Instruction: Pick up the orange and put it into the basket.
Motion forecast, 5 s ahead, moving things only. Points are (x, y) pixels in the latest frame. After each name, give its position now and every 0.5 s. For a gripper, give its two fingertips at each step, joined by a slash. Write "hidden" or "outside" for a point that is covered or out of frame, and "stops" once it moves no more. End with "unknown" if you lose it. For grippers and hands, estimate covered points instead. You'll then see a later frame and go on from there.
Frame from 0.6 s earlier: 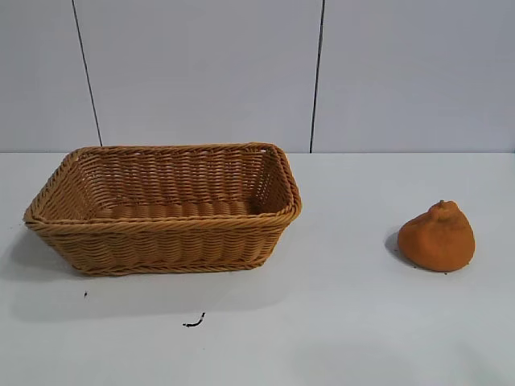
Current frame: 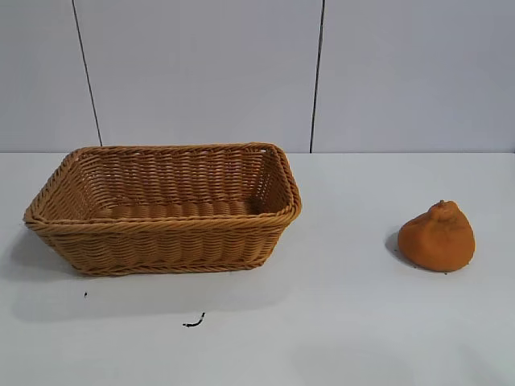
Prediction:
orange with knobby top: (437, 239) (437, 239) (437, 239) (437, 235) (438, 230) (425, 200) (388, 128) (304, 83) (212, 150) (196, 209) (196, 212)
black robot gripper: outside outside (435, 129)/(513, 125) (435, 156)/(498, 150) (434, 201)/(470, 192) (420, 204)/(439, 193) (383, 133)/(401, 121) (300, 91)/(318, 78) (209, 156)/(227, 146) (175, 193)/(222, 185) (198, 146)/(269, 137)

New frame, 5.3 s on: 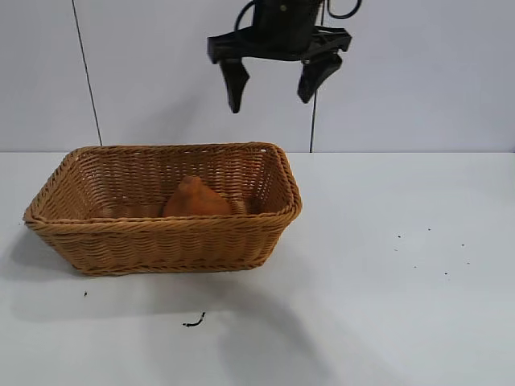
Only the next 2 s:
black robot gripper: (235, 113)/(305, 102) (365, 100)/(435, 97) (418, 115)/(492, 116) outside outside

